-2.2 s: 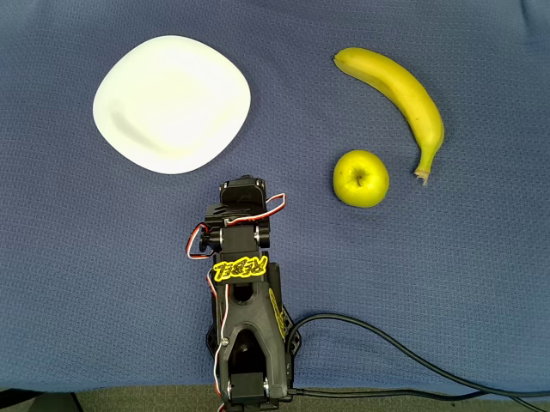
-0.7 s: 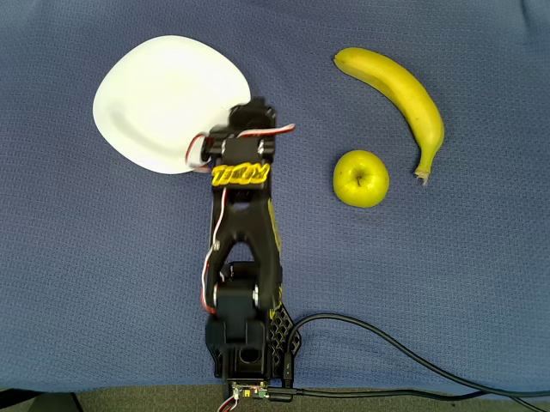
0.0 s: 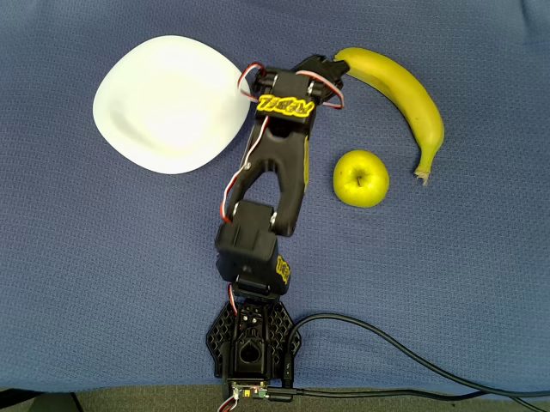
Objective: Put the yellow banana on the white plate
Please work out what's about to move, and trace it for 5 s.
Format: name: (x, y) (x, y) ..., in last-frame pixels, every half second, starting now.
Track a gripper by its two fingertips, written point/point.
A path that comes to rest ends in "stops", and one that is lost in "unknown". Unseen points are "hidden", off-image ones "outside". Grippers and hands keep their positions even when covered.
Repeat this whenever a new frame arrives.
yellow banana: (402, 94) (402, 94) (402, 94) (402, 94) (402, 94) (402, 94) (402, 94) (402, 94) (400, 92) (390, 85) (383, 80)
black robot gripper: (341, 70)/(347, 65) (380, 81)/(388, 79) (400, 99)/(413, 100) (417, 110)/(442, 117) (417, 120)/(453, 138) (415, 128)/(461, 157) (411, 130)/(457, 165) (410, 130)/(451, 162) (410, 127)/(436, 146) (398, 112)/(421, 125) (386, 104)/(419, 115)

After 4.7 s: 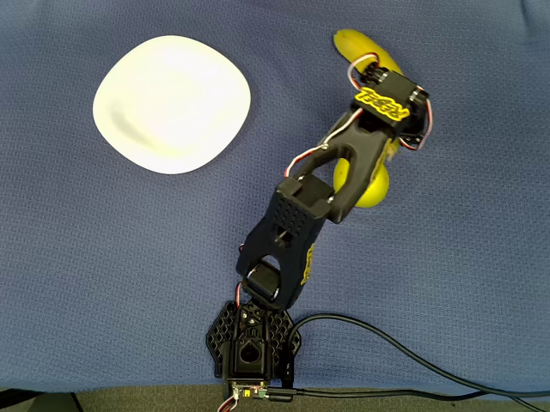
yellow banana: (385, 81) (382, 79) (379, 78) (380, 81) (381, 85) (381, 85) (381, 85) (381, 85) (382, 86) (362, 85) (338, 78)
yellow-green apple: (361, 179) (361, 179) (361, 179) (361, 179) (361, 179) (361, 179) (361, 179) (361, 179) (361, 179) (353, 197) (355, 214)
black robot gripper: (390, 103)/(413, 115) (383, 105)/(424, 115) (376, 107)/(434, 115) (383, 106)/(439, 110) (378, 106)/(431, 118) (382, 113)/(435, 128) (378, 107)/(432, 118) (374, 102)/(429, 109) (374, 101)/(412, 103) (356, 94)/(386, 95) (333, 84)/(363, 85)

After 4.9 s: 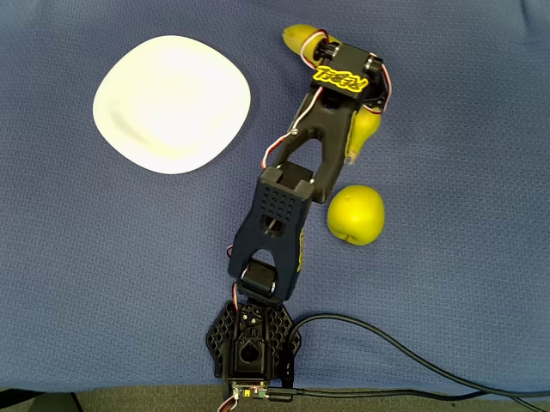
yellow banana: (347, 77) (301, 80) (227, 90) (206, 92) (185, 94) (173, 95) stops
black robot gripper: (343, 84)/(372, 86) (296, 86)/(326, 83) (226, 99)/(253, 88) (208, 101)/(234, 88) (190, 104)/(214, 89) (179, 106)/(203, 89) (180, 106)/(207, 87) (180, 106)/(212, 82) (178, 105)/(214, 78) (167, 99)/(204, 74) (207, 127)/(235, 105)

